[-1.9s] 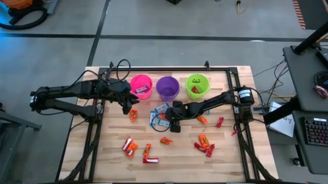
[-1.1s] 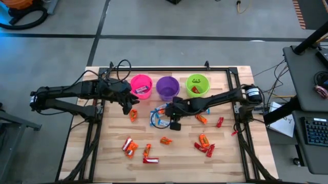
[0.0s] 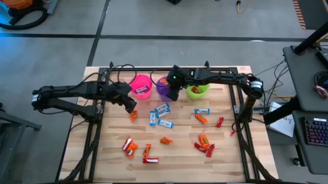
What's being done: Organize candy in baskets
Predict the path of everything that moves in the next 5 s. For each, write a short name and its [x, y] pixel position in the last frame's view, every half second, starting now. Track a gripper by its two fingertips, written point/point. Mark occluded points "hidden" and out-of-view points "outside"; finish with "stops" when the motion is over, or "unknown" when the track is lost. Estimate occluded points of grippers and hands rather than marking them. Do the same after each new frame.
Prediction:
orange candy: [165, 82] [167, 92] stops
blue and white candy bar: [153, 118] [153, 118] [153, 118] [153, 118] [153, 118] [153, 118] [152, 118] [152, 118] [152, 117] [149, 109] [143, 90]
robot's left gripper: [134, 102]/[136, 103] [137, 105]/[139, 107] [139, 111]/[142, 112] [144, 113]/[149, 115] [149, 117]/[154, 119] [150, 117]/[156, 119] [150, 118]/[154, 119] [152, 118]/[153, 119] [152, 119]/[153, 119] [152, 112]/[153, 112] [142, 86]/[143, 86]
robot's right gripper: [169, 87]/[170, 86] [172, 90]/[174, 86] [176, 84]/[178, 80] [180, 85]/[182, 80] stops

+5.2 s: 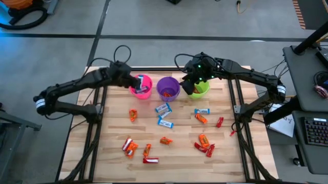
blue and white candy bar: [140, 82] [140, 84] [140, 86] [141, 88] stops
orange candy: [201, 119] [201, 119] [201, 119] [201, 119] [201, 119] hidden hidden hidden [174, 91] [183, 77] [194, 68]
robot's left gripper: [139, 83]/[140, 83] [140, 83]/[141, 84] [140, 85]/[141, 85] [139, 84]/[142, 85] [138, 81]/[140, 83] [136, 73]/[138, 75] stops
robot's right gripper: [180, 84]/[182, 80] [181, 85]/[184, 82] [191, 103]/[195, 101] [192, 109]/[197, 107] [198, 113]/[203, 111] [201, 121]/[205, 117] [201, 121]/[204, 117] [200, 122]/[201, 121] [185, 114]/[186, 113] [178, 71]/[179, 70] [200, 76]/[200, 76]

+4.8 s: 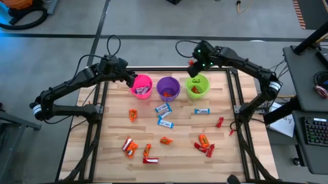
orange candy: [192, 64] [197, 75] [196, 76] [189, 74] [172, 77] [170, 80] [170, 86] [170, 92] stops
robot's left gripper: [135, 73]/[137, 75] [135, 74]/[137, 76] [133, 73]/[136, 75] [131, 76]/[134, 77] [131, 76]/[134, 77] [132, 77]/[135, 78] [127, 88]/[130, 89] [121, 111]/[123, 113] [121, 113]/[123, 115] [127, 105]/[129, 106] [128, 96]/[130, 99]
robot's right gripper: [194, 68]/[194, 68] [200, 79]/[200, 78] [199, 80]/[199, 79] [189, 74]/[190, 73] [170, 80]/[170, 79] [170, 80]/[170, 79] [172, 79]/[172, 76] [178, 84]/[180, 82] [200, 117]/[203, 115] [210, 121]/[215, 117] [218, 123]/[225, 121]

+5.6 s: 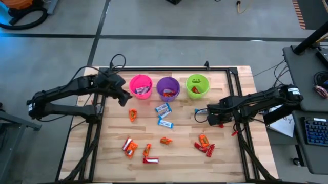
red candy bar: [220, 122] [218, 121] hidden [191, 90] [194, 81] [196, 72] [198, 76] [198, 79] [197, 82] [195, 85] [193, 86]
robot's left gripper: [130, 95]/[132, 97] [131, 96]/[133, 98] [133, 95]/[135, 97] [136, 92]/[138, 93] [140, 88]/[142, 89] [140, 85]/[142, 86] [140, 81]/[143, 82] [141, 81]/[144, 82] [141, 81]/[144, 82] [140, 83]/[143, 84] [130, 109]/[133, 109]
robot's right gripper: [219, 124]/[222, 123] [216, 121]/[217, 121] [202, 111]/[202, 110] [188, 90]/[189, 90] [186, 77]/[186, 77] [196, 75]/[196, 75] [199, 78]/[199, 78] [199, 84]/[199, 83] [199, 85]/[199, 85] [197, 85]/[200, 83] [194, 82]/[198, 79]

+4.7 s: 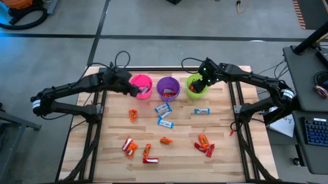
orange candy: [133, 115] [133, 115] [133, 115] [133, 116] [133, 116] hidden hidden [160, 78] [167, 78] [168, 79] [166, 88]
robot's left gripper: [139, 91]/[141, 92] [129, 111]/[132, 112] [129, 112]/[135, 113] [131, 114]/[137, 116] [132, 116]/[136, 118] [135, 118]/[135, 119] [140, 106]/[140, 106] [160, 82]/[160, 82] [167, 82]/[167, 82] [167, 82]/[167, 83] [166, 83]/[168, 85]
robot's right gripper: [196, 85]/[200, 82] [193, 79]/[197, 76] [192, 76]/[196, 73] stops

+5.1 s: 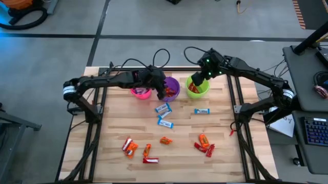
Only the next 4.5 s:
robot's left gripper: [166, 83]/[168, 86] [150, 92]/[151, 95] [140, 106]/[140, 109] [141, 116]/[141, 119] [137, 120]/[137, 123] [136, 118]/[137, 122] [136, 118]/[137, 122] [140, 119]/[140, 122] [141, 119]/[142, 123] [143, 120]/[143, 124]
robot's right gripper: [192, 79]/[196, 76] [199, 102]/[203, 100] [199, 115]/[204, 111] [179, 123]/[179, 116] [168, 126]/[168, 120] [167, 126]/[168, 120] [169, 127]/[169, 123] [168, 125]/[168, 125] [166, 121]/[167, 121] [167, 122]/[167, 121]

